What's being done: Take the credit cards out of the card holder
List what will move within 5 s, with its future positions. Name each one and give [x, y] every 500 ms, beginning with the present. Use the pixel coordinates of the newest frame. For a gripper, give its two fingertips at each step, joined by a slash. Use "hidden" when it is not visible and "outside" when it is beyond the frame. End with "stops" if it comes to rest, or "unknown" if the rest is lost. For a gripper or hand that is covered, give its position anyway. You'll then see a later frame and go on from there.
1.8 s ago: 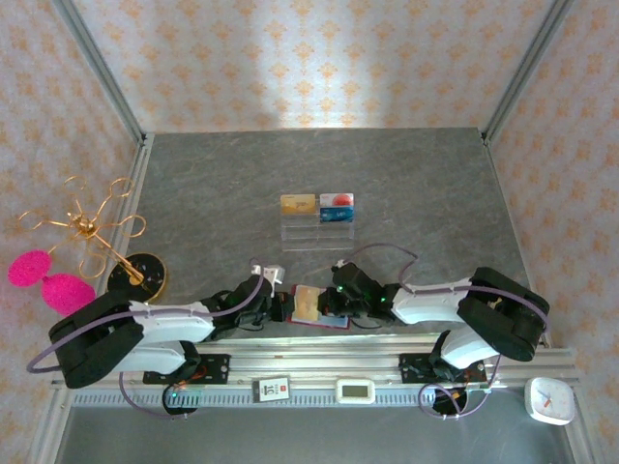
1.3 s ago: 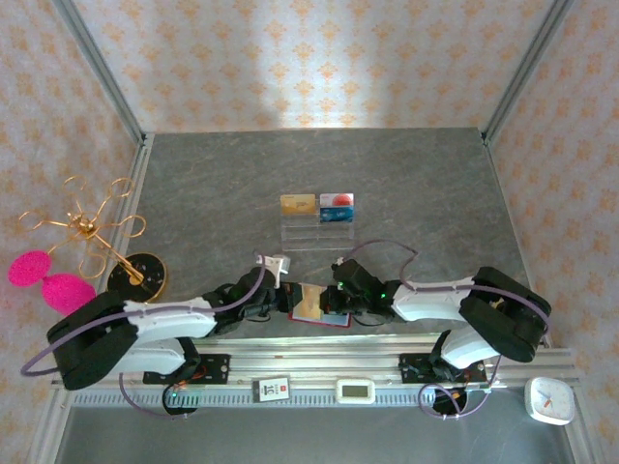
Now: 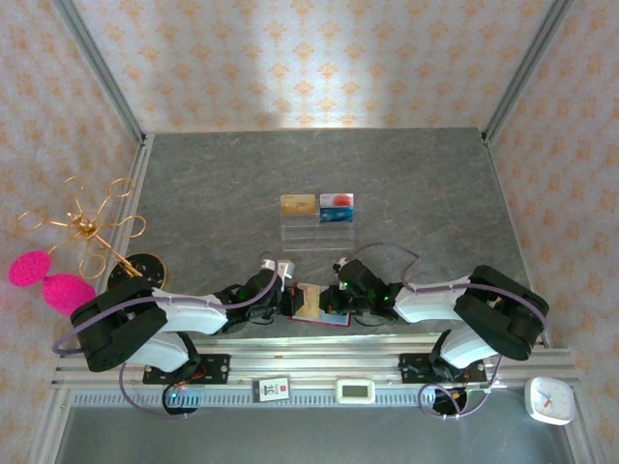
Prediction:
gold credit card: [310, 302] [327, 301] [326, 300] [326, 300] [321, 264] [316, 229] [309, 199] [293, 189] [298, 195] stops
robot's left gripper: [305, 296]/[305, 296] [302, 297]/[302, 297] [318, 298]/[318, 298] [316, 298]/[316, 298] [318, 297]/[318, 297] [300, 262]/[312, 263] [276, 252]/[294, 253] [264, 244]/[295, 250] [255, 238]/[287, 243] stops
robot's right gripper: [320, 302]/[320, 302] [338, 300]/[338, 300] [336, 300]/[336, 300] [331, 298]/[336, 299] [333, 293]/[334, 293] [329, 250]/[329, 250] [310, 200]/[310, 200] [296, 189]/[296, 189] [302, 193]/[302, 193] stops

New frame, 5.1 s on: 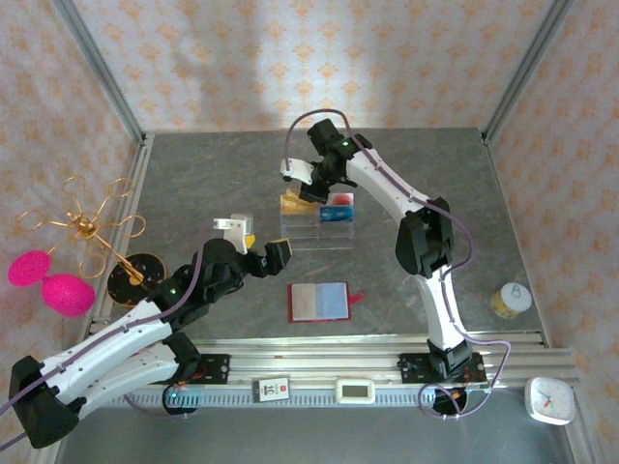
red card holder: [319, 302] [319, 302] [319, 302] [318, 302] [314, 301] [308, 301] stops
gold credit card: [304, 302] [304, 302] [304, 302] hidden hidden [291, 301] [291, 301] [291, 301] [292, 301] [295, 300] [298, 299]
robot's left gripper: [254, 236]/[286, 240] [252, 238]/[282, 242] [252, 245]/[277, 247] [254, 253]/[275, 253] [260, 264]/[275, 263] [284, 287]/[284, 287] [310, 297]/[312, 297] [315, 293]/[321, 294] [285, 294]/[285, 294] stops
robot's right gripper: [301, 198]/[301, 196] [290, 200]/[294, 190] [298, 246]/[308, 241] [293, 302]/[303, 295] [298, 295]/[298, 295] [296, 290]/[296, 290] [309, 275]/[318, 273] [327, 276]/[336, 275] [297, 283]/[302, 282] [299, 298]/[303, 298] [304, 298]/[304, 298]

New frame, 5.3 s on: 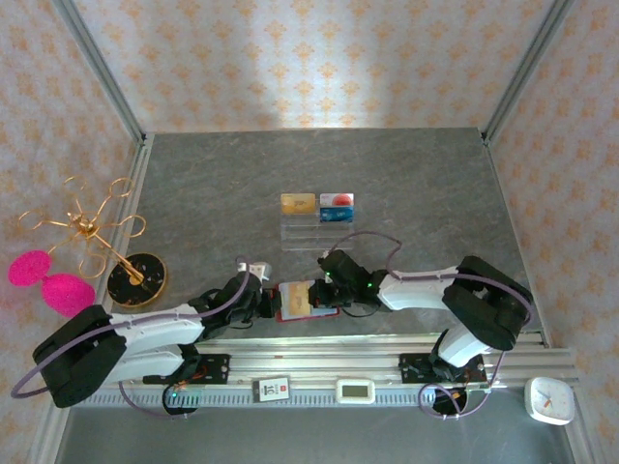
gold credit card: [300, 299] [301, 299] [302, 299] [309, 298] [311, 298] [311, 297] [320, 236] [314, 213] [303, 201] [297, 195] [298, 198]
robot's left gripper: [281, 296]/[281, 296] [291, 295]/[291, 295] [296, 294]/[296, 294] [295, 296]/[295, 296] [303, 296]/[303, 296] [305, 296]/[305, 296] [300, 277]/[314, 280] [277, 257]/[304, 264] [261, 232]/[294, 241] [254, 228]/[288, 236] [252, 227]/[287, 236]
robot's right gripper: [310, 297]/[310, 297] [311, 298]/[311, 298] [308, 298]/[311, 298] [318, 295]/[318, 295] [320, 296]/[321, 296] [319, 295]/[319, 295] [328, 244]/[328, 244] [313, 186]/[313, 186] [302, 187]/[302, 187] [303, 193]/[303, 193] [304, 197]/[304, 197]

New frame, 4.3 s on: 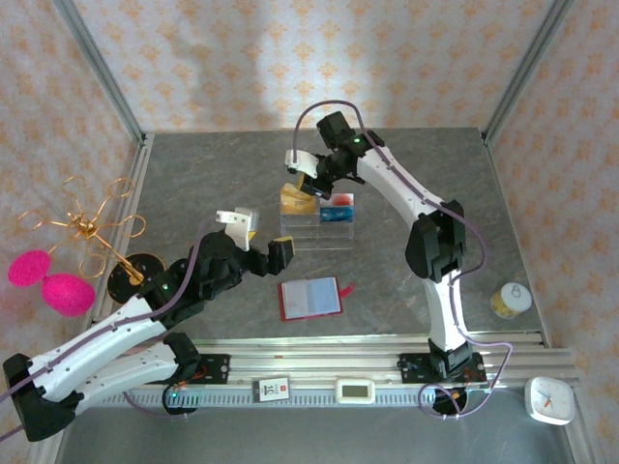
robot's left gripper: [255, 229]/[289, 238] [253, 228]/[287, 236] [253, 228]/[287, 236] [255, 235]/[286, 243] [253, 246]/[279, 251] [255, 255]/[277, 257] [269, 275]/[276, 275] [286, 291]/[287, 291] [318, 300]/[320, 301] [292, 292]/[292, 292] [281, 300]/[281, 300]
robot's right gripper: [300, 190]/[300, 190] [304, 195]/[304, 195] [300, 199]/[302, 189] [294, 201]/[301, 193] [281, 296]/[290, 288] [289, 304]/[297, 296] [296, 297]/[296, 297] [295, 293]/[303, 289] [322, 276]/[332, 275] [301, 282]/[305, 282] [295, 299]/[301, 298]

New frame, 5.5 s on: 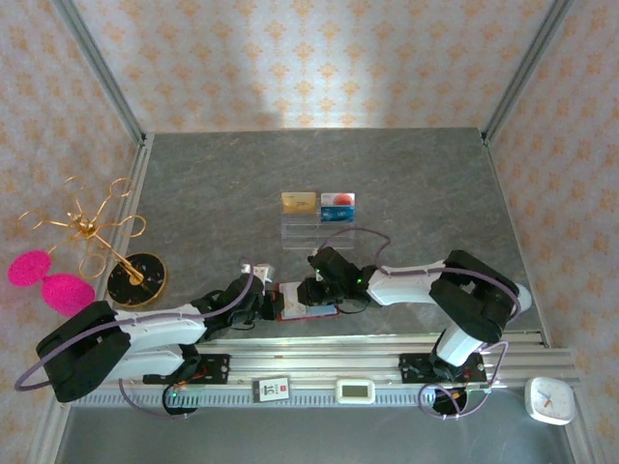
white credit card: [295, 300] [298, 299] [303, 299] [312, 294] [321, 273] [316, 208] [301, 206] [300, 214] [304, 219] [302, 221] [299, 224]
robot's left gripper: [284, 299]/[284, 299] [285, 297]/[285, 297] [292, 293]/[292, 293] [299, 297]/[299, 297] [297, 296]/[298, 296] [278, 258]/[304, 261] [258, 248]/[287, 252] [252, 244]/[283, 248] stops
robot's right gripper: [300, 296]/[305, 296] [308, 296]/[308, 296] [313, 296]/[313, 296] [308, 297]/[312, 297] [330, 281]/[330, 281] [324, 202]/[324, 202] [302, 199]/[302, 199] [301, 212]/[301, 212] [306, 217]/[306, 217] [304, 218]/[304, 218] [298, 223]/[298, 214]

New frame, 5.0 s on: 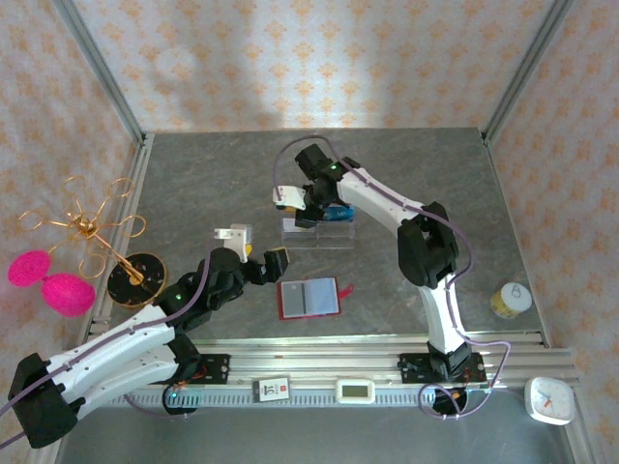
robot's left gripper: [251, 246]/[283, 249] [249, 251]/[278, 253] [246, 255]/[270, 256] [247, 262]/[269, 260] [257, 269]/[273, 268] [279, 287]/[281, 287] [306, 295]/[311, 296] [307, 286]/[310, 286] [281, 297]/[281, 297] [284, 295]/[284, 295] [286, 294]/[286, 294]
robot's right gripper: [298, 223]/[298, 214] [284, 223]/[288, 213] [290, 288]/[298, 280] [286, 300]/[294, 291] [290, 294]/[290, 294] [295, 290]/[296, 289] [311, 276]/[321, 273] [318, 282]/[323, 281] [292, 294]/[295, 293] [303, 293]/[309, 292] [305, 293]/[305, 293]

